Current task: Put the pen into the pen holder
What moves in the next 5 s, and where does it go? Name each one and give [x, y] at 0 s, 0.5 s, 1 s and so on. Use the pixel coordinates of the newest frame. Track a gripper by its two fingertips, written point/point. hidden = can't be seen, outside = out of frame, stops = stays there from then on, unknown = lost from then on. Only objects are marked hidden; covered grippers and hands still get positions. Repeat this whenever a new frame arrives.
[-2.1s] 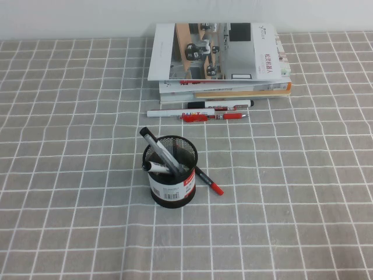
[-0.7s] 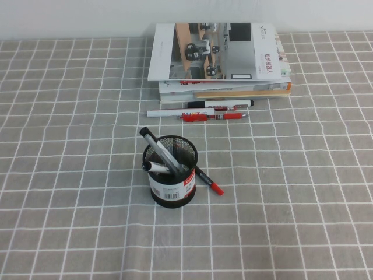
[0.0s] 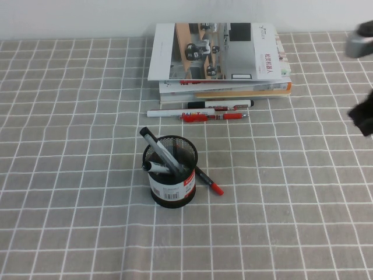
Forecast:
black pen with red cap: [198, 171] [198, 171] [198, 171] [198, 171] [198, 171] [199, 171] [202, 165] [199, 137] [203, 59] [202, 61] [174, 96]
robot's right gripper: [363, 126]/[363, 126] [264, 133]/[264, 133] [222, 173]/[231, 164] [211, 181]/[220, 170] [212, 187]/[221, 177] [211, 194]/[220, 184] [220, 181]/[222, 179] [214, 161]/[216, 160] [209, 81]/[212, 79] [217, 97]/[220, 95] [172, 117]/[174, 115]

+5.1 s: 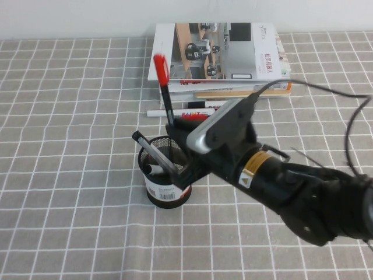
black pen with red cap: [167, 103] [161, 119] [155, 135] [166, 144] [177, 152] [183, 156] stops
robot's right gripper: [171, 129]/[173, 127] [168, 151]/[170, 148] [169, 158]/[175, 152] [167, 154]/[175, 146] [171, 152]/[174, 149] [206, 116]/[206, 116] [311, 195]/[311, 195] outside outside outside outside

